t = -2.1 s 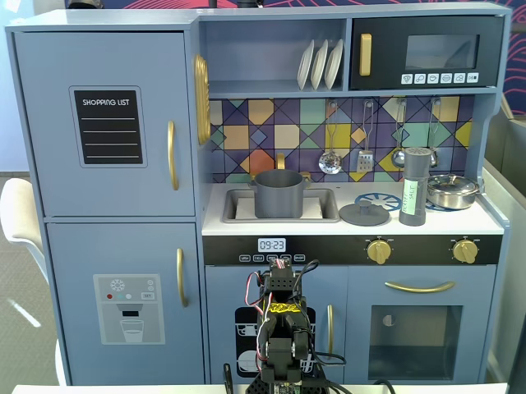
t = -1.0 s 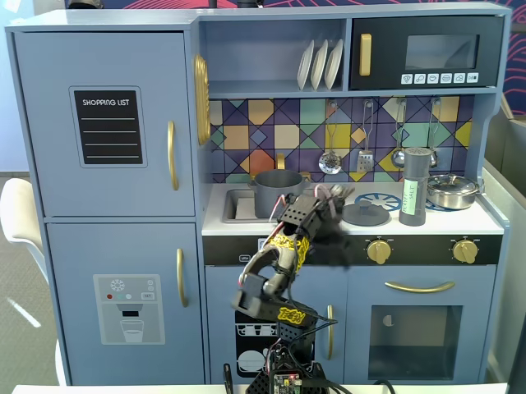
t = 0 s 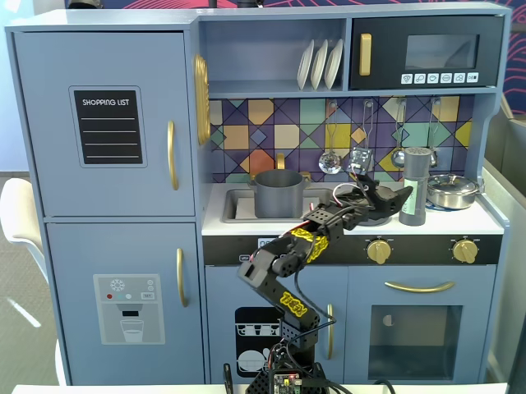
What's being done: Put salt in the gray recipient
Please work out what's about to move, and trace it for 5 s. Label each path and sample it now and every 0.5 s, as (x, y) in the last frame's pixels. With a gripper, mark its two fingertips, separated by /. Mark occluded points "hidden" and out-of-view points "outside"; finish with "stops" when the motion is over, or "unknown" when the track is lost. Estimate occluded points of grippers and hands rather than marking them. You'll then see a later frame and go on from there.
gray salt shaker with green label: (414, 186) (414, 186) (414, 186) (406, 182) (366, 158) (325, 135) (251, 131) (256, 130) (263, 136) (258, 130) (258, 135)
black robot gripper: (384, 185)/(413, 188) (399, 190)/(429, 192) (403, 180)/(434, 181) (398, 173)/(428, 176) (359, 148)/(379, 161) (321, 123)/(330, 147) (261, 120)/(248, 142) (269, 126)/(247, 138) (276, 131)/(252, 143) (271, 126)/(247, 137) (271, 130)/(247, 141)

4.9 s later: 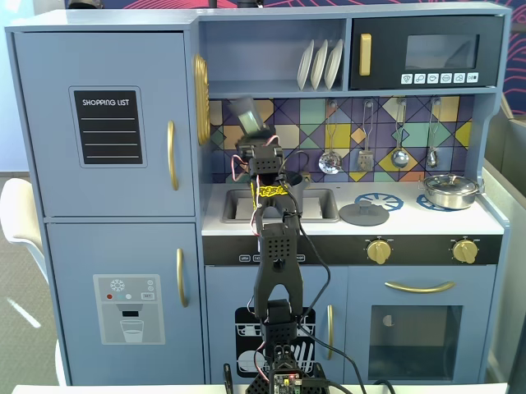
gray salt shaker with green label: (256, 133) (265, 142) (266, 132) (313, 138) (381, 149) (412, 161) (420, 174) (420, 180) (419, 186) stops
black robot gripper: (270, 128)/(245, 140) (278, 137)/(253, 148) (277, 126)/(257, 140) (313, 125)/(316, 148) (372, 141)/(396, 146) (400, 155)/(432, 154) (408, 168)/(439, 167) (408, 174)/(439, 174) (408, 180)/(440, 180) (408, 194)/(441, 197) (349, 218)/(371, 223)

